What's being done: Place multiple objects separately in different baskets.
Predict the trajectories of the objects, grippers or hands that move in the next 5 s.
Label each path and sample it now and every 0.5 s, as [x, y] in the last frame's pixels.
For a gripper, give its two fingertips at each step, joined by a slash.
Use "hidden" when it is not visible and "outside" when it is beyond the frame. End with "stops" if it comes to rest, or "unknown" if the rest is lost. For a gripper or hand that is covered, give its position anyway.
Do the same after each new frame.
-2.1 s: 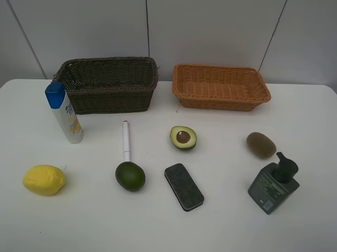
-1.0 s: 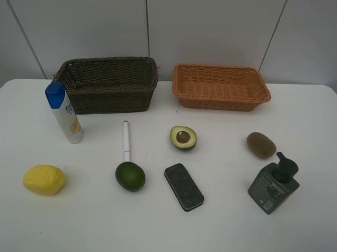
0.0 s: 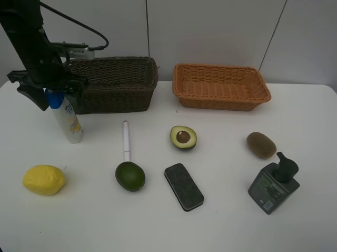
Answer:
white bottle with blue cap: [65, 112] [62, 89] [62, 68] [76, 59] [82, 69] [101, 79] [118, 87] stops
left gripper: [44, 110]/[77, 108] [43, 85]/[68, 84] [44, 63]/[63, 64] [63, 55]/[79, 57] [65, 61]/[90, 63] [56, 43]/[90, 41] [38, 42]/[73, 38] [0, 100]/[22, 106] [2, 144]/[10, 166] [16, 146]/[24, 171] [36, 151]/[38, 177]

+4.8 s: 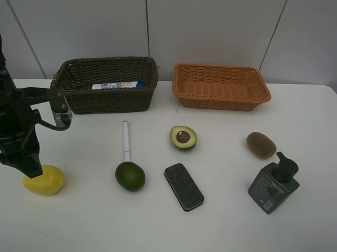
yellow lemon: [44, 180] [44, 180] [44, 180] [46, 179] [44, 177] [46, 152] [75, 76] [163, 46] [191, 66] [208, 78] [208, 79]
left gripper: [33, 149]/[36, 176] [40, 152]/[41, 178] [42, 157]/[42, 183] [45, 165]/[48, 190] [42, 168]/[54, 188] [43, 144]/[62, 161] [67, 69]/[95, 78] [154, 39]/[179, 44] [181, 52]/[201, 59] [186, 55]/[210, 64] [149, 78]/[180, 85]

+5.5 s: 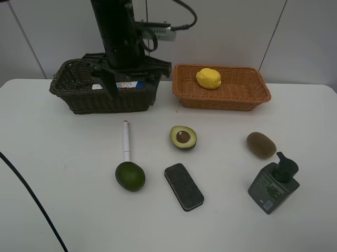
white marker with pink ends: [126, 143] [127, 143] [129, 142] [129, 141] [125, 93] [101, 50] [91, 82] [91, 82] [92, 82] hidden hidden
left gripper: [114, 100]/[152, 104] [103, 142]/[136, 151] [115, 149]/[133, 154] [122, 152]/[131, 154] [117, 108]/[126, 110] [93, 65]/[102, 66] [69, 73]/[98, 75] [72, 110]/[108, 111] [74, 148]/[118, 148] [103, 172]/[143, 169] [108, 183]/[143, 180]

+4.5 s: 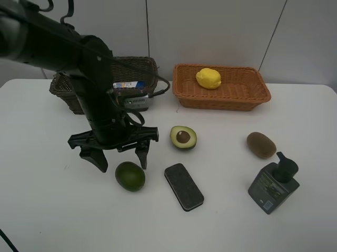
dark green lime: [130, 176] [127, 177] [140, 149] [183, 73] [190, 76] [188, 83] stops
left gripper: [104, 172]/[144, 169] [108, 183]/[143, 180] [126, 158]/[156, 157] [173, 77]/[198, 79] [187, 65]/[209, 72] [165, 52]/[194, 60] [87, 43]/[123, 48] [8, 75]/[25, 74] outside outside outside

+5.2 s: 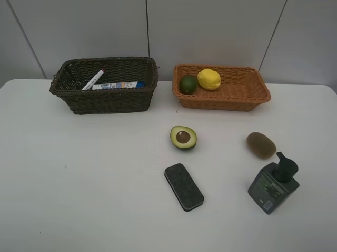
brown kiwi: [261, 145] [261, 145] [261, 145] [261, 145] [261, 145] [263, 146] [266, 136] [268, 97] [254, 87] [243, 79] [244, 80]
right gripper: outside outside outside [287, 115]/[333, 112] [255, 149]/[286, 141] [253, 153]/[280, 144] [252, 145]/[276, 136] [254, 104]/[279, 97] [241, 94]/[268, 89] [226, 81]/[256, 79] [198, 90]/[230, 85]

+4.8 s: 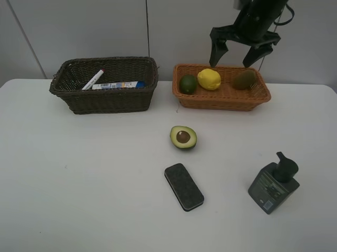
avocado half with pit: [183, 138] [183, 138] [183, 138] [189, 133] [192, 135] [187, 87] [225, 68] [230, 87] stops
right gripper: [212, 67]/[246, 67] [176, 125]/[207, 112] [174, 143]/[203, 130] [172, 148]/[201, 133] [179, 146]/[200, 133] [171, 97]/[196, 83] [212, 73]/[233, 67] [224, 81]/[254, 78] [241, 107]/[280, 102] [257, 134]/[305, 126] [264, 192]/[312, 178]

